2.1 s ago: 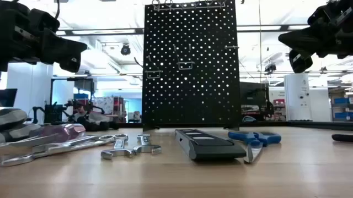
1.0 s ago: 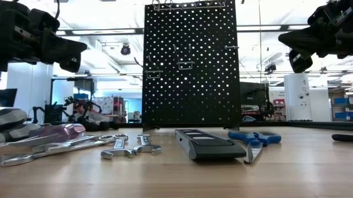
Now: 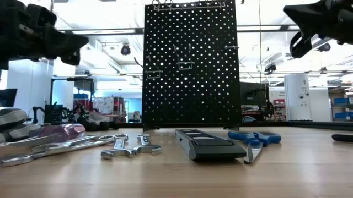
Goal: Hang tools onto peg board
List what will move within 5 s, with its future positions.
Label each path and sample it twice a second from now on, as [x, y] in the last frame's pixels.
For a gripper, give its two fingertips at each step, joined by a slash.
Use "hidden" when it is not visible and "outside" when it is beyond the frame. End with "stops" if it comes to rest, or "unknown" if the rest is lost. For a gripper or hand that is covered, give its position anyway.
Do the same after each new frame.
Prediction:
blue-handled scissors: [254, 143] [254, 143] [254, 143] [254, 143] [254, 143] [254, 140] [282, 137] [267, 135] [260, 137] [247, 135] [235, 117]
robot's left gripper: [88, 39]/[88, 39] [89, 26]/[89, 26] [95, 36]/[95, 36] [101, 55]/[101, 55] [105, 80]/[105, 80] [104, 95]/[104, 95] [103, 102]/[103, 102] [114, 82]/[114, 82] [116, 102]/[117, 100] [119, 112]/[120, 110] [119, 114]/[120, 113]
robot's right gripper: [283, 9]/[283, 9] [259, 79]/[259, 79] [260, 118]/[260, 118] [269, 131]/[270, 133] [258, 127]/[262, 133] [267, 146]/[266, 145] [262, 136]/[262, 136] [233, 85]/[233, 85] [256, 119]/[264, 121] [250, 132]/[260, 132] [245, 133]/[255, 133]

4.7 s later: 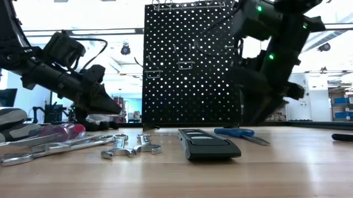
blue-handled scissors: [242, 135] [231, 106] [220, 77] [209, 48] [206, 42] [202, 36] [203, 36] [205, 37] [204, 40] [181, 52] [152, 67]
robot's left gripper: [120, 113]/[121, 111] [119, 116]/[120, 115] [125, 109]/[126, 107] [146, 71]/[146, 68] [163, 59]/[163, 50] [199, 62]/[203, 52] [204, 64]/[207, 55] [216, 53]/[220, 43] [219, 57]/[219, 56] [176, 79]/[176, 79] [145, 99]/[145, 99]
robot's right gripper: [246, 124]/[255, 125] [251, 142]/[259, 140] [243, 106]/[243, 106] [212, 29]/[213, 29] [205, 25]/[205, 25] [205, 19]/[205, 19] [207, 16]/[207, 16] [208, 16]/[208, 16] [208, 15]/[208, 15] outside outside

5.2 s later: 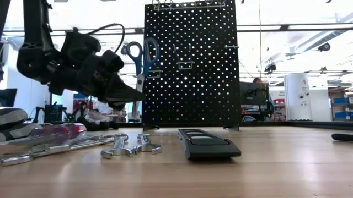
blue-handled scissors: [141, 73] [143, 77] [144, 83] [144, 88] stops
black wire stripper: [345, 138] [345, 138] [345, 138] [345, 138] [345, 138] [344, 138] [345, 138] [346, 139] [330, 122] [277, 121] [223, 133]
robot's left gripper: [144, 97]/[144, 97] [145, 104]/[145, 104] [150, 109]/[150, 109] [135, 130]/[136, 124] [118, 123]/[119, 115] [115, 117]/[114, 108] [111, 104]/[107, 94] [109, 102]/[105, 92] [111, 102]/[108, 92] [114, 98]/[111, 87] [132, 91]/[131, 83]
robot's right gripper: outside outside outside [215, 23]/[225, 27] [318, 98]/[329, 95] outside outside outside outside [271, 57]/[271, 57] [259, 58]/[260, 58]

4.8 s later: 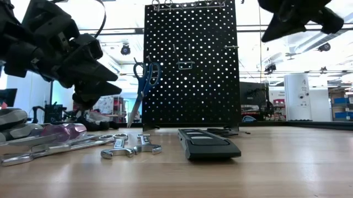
black wire stripper: [223, 133] [223, 133] [228, 133] [233, 133] [244, 131] [263, 130] [265, 131] [267, 131] [262, 131] [257, 132] [256, 132]
robot's left gripper: [120, 90]/[117, 79] [149, 95]/[149, 88] [140, 109]/[140, 105] [122, 126]/[123, 123] [120, 127]/[121, 124] [139, 101]/[140, 94] [140, 102]/[139, 94] [138, 104]/[138, 97] [142, 100]/[142, 91] [162, 74]/[161, 64] [153, 95]/[153, 90]
robot's right gripper: [263, 40]/[263, 40] [241, 101]/[245, 102] [222, 125]/[238, 127] [217, 142]/[228, 140] [243, 129]/[244, 128] [261, 95]/[261, 95] [253, 121]/[253, 120] [267, 145]/[265, 144] [260, 109]/[260, 109] [260, 81]/[260, 81] [268, 118]/[276, 122]

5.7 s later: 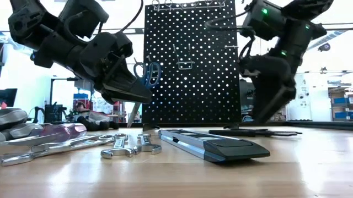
black wire stripper: [255, 133] [255, 133] [256, 132] [241, 132] [229, 133] [229, 133] [229, 132] [227, 132] [225, 132] [218, 130] [217, 126]
robot's left gripper: [150, 100]/[150, 95] [149, 102]/[150, 97] [149, 102]/[150, 96] [150, 99]/[151, 92] [167, 85]/[169, 78] [200, 108]/[206, 105] [202, 130]/[210, 129] [205, 136]/[213, 134] [212, 136]/[220, 133] [213, 137]/[220, 134] [215, 137]/[223, 133]
robot's right gripper: [254, 120]/[261, 124] [266, 146]/[276, 143] [275, 141]/[277, 140] [270, 106]/[270, 106] [261, 102]/[261, 102] [252, 124]/[264, 131] [245, 126]/[258, 140] [242, 138]/[251, 149] [233, 135]/[238, 142] [221, 130]/[227, 136] [220, 129]/[221, 130]

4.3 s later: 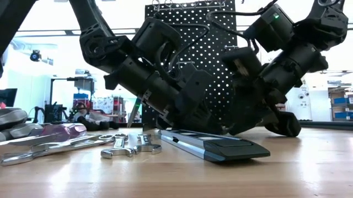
black wire stripper: [221, 131] [215, 128] [219, 124] [233, 108] [245, 67] [249, 33] [250, 12] [251, 3] [251, 3] [245, 2] [232, 2]
robot's left gripper: [212, 137]/[220, 134] [215, 137]/[223, 133] [214, 137]/[222, 134] [211, 118]/[217, 113] [215, 75]/[220, 67] [216, 39]/[220, 28] [223, 2]/outside [225, 1]/outside outside outside outside
robot's right gripper: [224, 131]/[229, 137] [219, 128]/[223, 132] [221, 125]/[221, 125] [251, 107]/[251, 107] [273, 65]/[273, 65] [268, 31]/[268, 31] [271, 5]/[271, 5] [273, 4]/[273, 4] [273, 4]/[273, 4] outside outside

